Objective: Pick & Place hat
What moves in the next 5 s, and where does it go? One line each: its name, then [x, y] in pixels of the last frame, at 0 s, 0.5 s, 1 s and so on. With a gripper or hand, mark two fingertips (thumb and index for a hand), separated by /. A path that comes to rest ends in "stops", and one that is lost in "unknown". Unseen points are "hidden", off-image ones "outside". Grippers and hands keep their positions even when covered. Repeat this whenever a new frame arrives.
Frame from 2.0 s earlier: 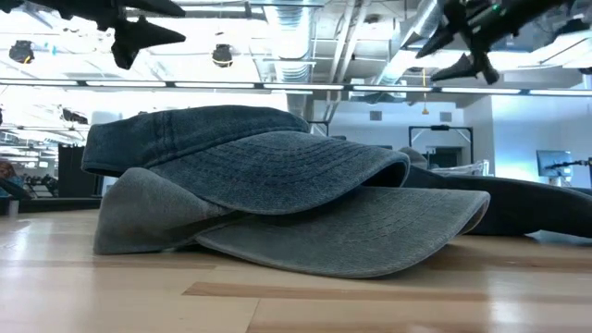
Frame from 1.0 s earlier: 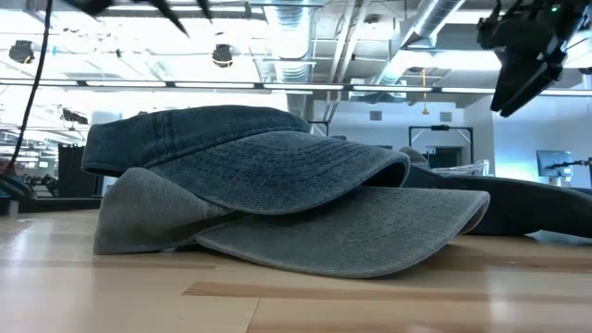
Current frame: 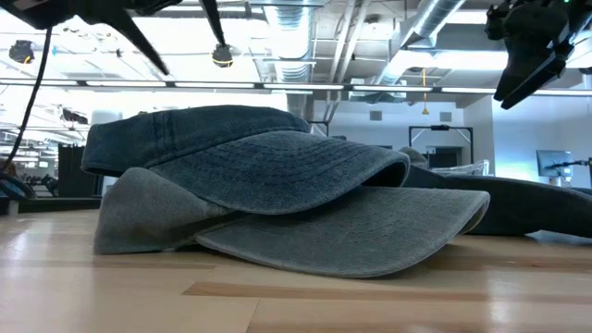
blue denim visor: [246, 159] [246, 159] [282, 159] [340, 158] [405, 139] [352, 56] [316, 61] [290, 72] [306, 106] [306, 133] [296, 154]
gray baseball cap: [291, 222] [291, 222] [324, 220] [381, 216] [422, 211] stops
robot's left gripper: [180, 71]/[229, 46] [116, 123]/[180, 106] [114, 139]/[171, 126] [211, 126]/[259, 101] [306, 90]/[308, 89] outside outside [280, 15]/[280, 15] [301, 55]/[301, 55] [297, 63]/[297, 63] [275, 126]/[275, 126]
robot's right gripper: [497, 100]/[504, 108] [497, 100]/[504, 108] [497, 100]/[503, 108] [497, 100]/[503, 108] [495, 100]/[502, 107] [488, 96]/[495, 104] [468, 93]/[484, 104] [456, 112]/[481, 121] [442, 102]/[467, 114] [440, 104]/[466, 116] [438, 106]/[465, 118]

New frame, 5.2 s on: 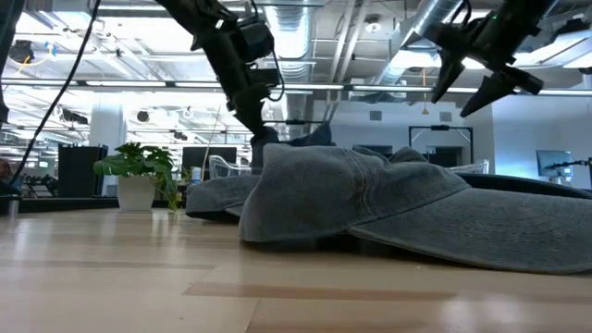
gray baseball cap: [422, 209] [422, 209] [422, 209] [422, 209] [422, 209] [422, 209] [408, 192] [385, 165] [377, 141] [389, 122] [401, 104]
robot's left gripper: [265, 136]/[265, 136] [262, 136]/[266, 135] [243, 106]/[254, 101] [232, 47]/[245, 28] [202, 68]/[214, 35] [167, 48]/[171, 12] [156, 40]/outside [149, 34]/outside [149, 34]/outside [153, 36]/outside [170, 52]/[175, 17]
robot's right gripper: [434, 103]/[460, 116] [433, 102]/[459, 115] [434, 104]/[457, 115] [429, 96]/[444, 110] [385, 38]/[393, 69] [364, 99]/[374, 121] [391, 195]/[382, 200] [394, 198]/[394, 199] [372, 31]/[373, 32] [439, 45]/[439, 45] [434, 67]/[434, 67]

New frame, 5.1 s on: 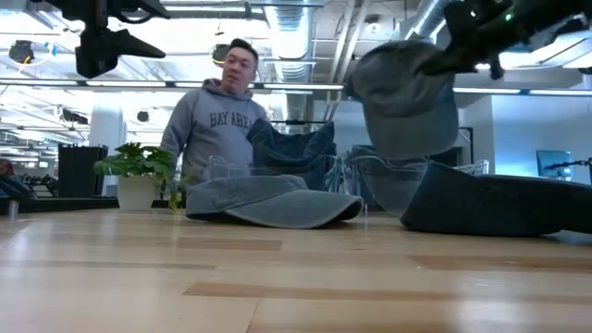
gray baseball cap: [403, 100] [403, 122] [403, 145] [402, 167] stops
dark blue baseball cap: [501, 201] [501, 201] [501, 201] [501, 201] [501, 201] [501, 201] [501, 201] [501, 201] [495, 191] [440, 62] [416, 11]
hand on the left: outside outside outside [136, 100]/[114, 84] outside outside outside outside outside outside [37, 188]/[15, 183]
robot's left gripper: [171, 53]/[177, 18] [175, 58]/[182, 25] [179, 63]/[188, 31] [182, 65]/[191, 37] [184, 66]/[194, 43] [185, 64]/[191, 42] [184, 61]/[185, 37] [184, 60]/[184, 36] [181, 57]/[179, 31] outside outside
robot's right gripper: [428, 72]/[428, 72] [421, 96]/[421, 96] [428, 140]/[428, 140] [427, 150]/[431, 152] [413, 72]/[424, 88] [415, 50]/[427, 69] [422, 88]/[431, 98] [489, 180]/[484, 175] [470, 211]/[470, 210] outside outside

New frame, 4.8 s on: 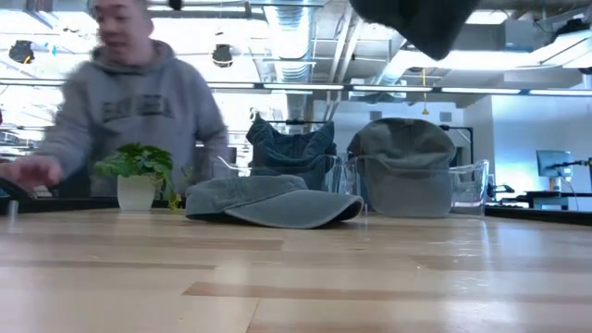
dark blue baseball cap: [416, 11] hidden hidden hidden hidden hidden hidden hidden [347, 22] [310, 61] [306, 94]
hand on the left: [28, 187]/[2, 173] [52, 191]/[35, 197] outside outside outside outside [74, 143]/[79, 151] [70, 141]/[69, 148] [38, 145]/[28, 151] [17, 133]/[15, 138] [39, 121]/[40, 126]
hand on the right: outside [98, 191]/[107, 193] [101, 187]/[109, 191] [103, 184]/[110, 188] [105, 180]/[111, 186] [107, 160]/[108, 165] [109, 140]/[105, 145] [101, 133]/[92, 140] [78, 138]/[61, 144] [30, 126]/[22, 129] [53, 117]/[47, 122]
robot's left gripper: outside outside outside outside outside outside outside outside outside outside [303, 30]/[303, 30]
robot's right gripper: outside outside outside outside outside outside outside outside [448, 3]/[436, 23] [471, 30]/[464, 49] [456, 37]/[459, 49]

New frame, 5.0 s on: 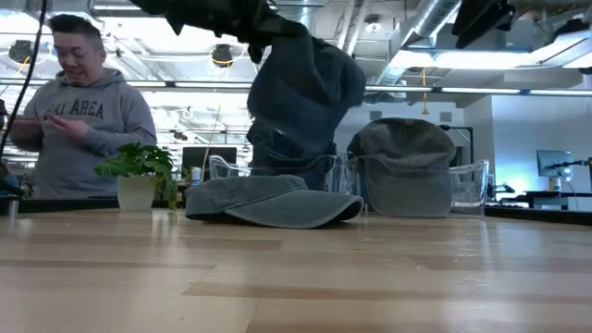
dark blue baseball cap: [306, 94] [302, 105] [298, 115] [297, 116] [295, 117] [294, 117] [286, 131] [279, 144] [277, 153] stops
hand on the left: [39, 121]/[40, 126] [50, 120]/[50, 125] [61, 119]/[60, 125] [60, 121]/[58, 127] [59, 123]/[56, 129] [57, 125]/[54, 130] [56, 124]/[52, 130] [55, 124]/[51, 130] [50, 126]/[45, 132] [24, 123]/[17, 130] outside
hand on the right: [53, 117]/[47, 122] [57, 120]/[51, 125] [62, 123]/[55, 128] [61, 125]/[54, 130] [60, 127]/[54, 132] [59, 130]/[54, 134] [58, 130]/[52, 135] [56, 130]/[51, 135] [49, 132]/[44, 137] [20, 130]/[13, 135] outside
robot's left gripper: [303, 30]/[303, 30] [281, 62]/[281, 62] [275, 77]/[275, 77] [274, 79]/[274, 79] [274, 78]/[274, 78] [274, 75]/[274, 75] [266, 94]/[266, 94] [254, 121]/[254, 121] [256, 117]/[256, 118] [251, 125]/[251, 125] [247, 123]/[248, 121]
robot's right gripper: [456, 37]/[459, 49] [437, 38]/[446, 49] [426, 57]/[437, 65] [356, 87]/[361, 90] [321, 145]/[321, 145] [299, 152]/[299, 152] [293, 145]/[293, 145] [283, 143]/[283, 143] [300, 129]/[300, 129] [301, 124]/[301, 124] [308, 107]/[308, 107]

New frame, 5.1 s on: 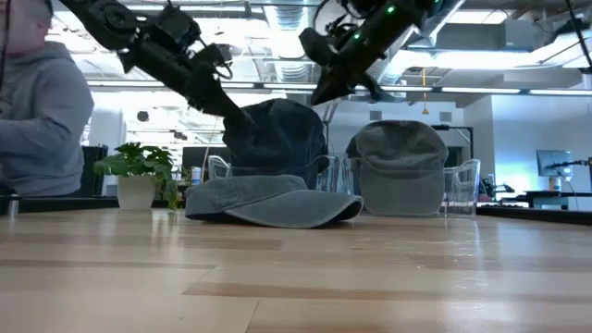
gray visor: [274, 202] [274, 202] [274, 202] [274, 202] [268, 200] [259, 198] [279, 153] [342, 46] [338, 7] hidden hidden
robot's left gripper: [243, 116]/[245, 113] [220, 72]/[223, 58] [218, 53]/[223, 34] [214, 23]/[214, 22] [198, 21]/[198, 21] [197, 19]/[197, 18] outside [239, 3]/outside outside outside outside
robot's right gripper: [313, 102]/[313, 102] [378, 88]/[378, 88] [426, 125]/[426, 125] [396, 175]/[409, 188] [330, 186]/[351, 217] [326, 189]/[327, 190] [335, 112]/[336, 112] outside outside outside outside

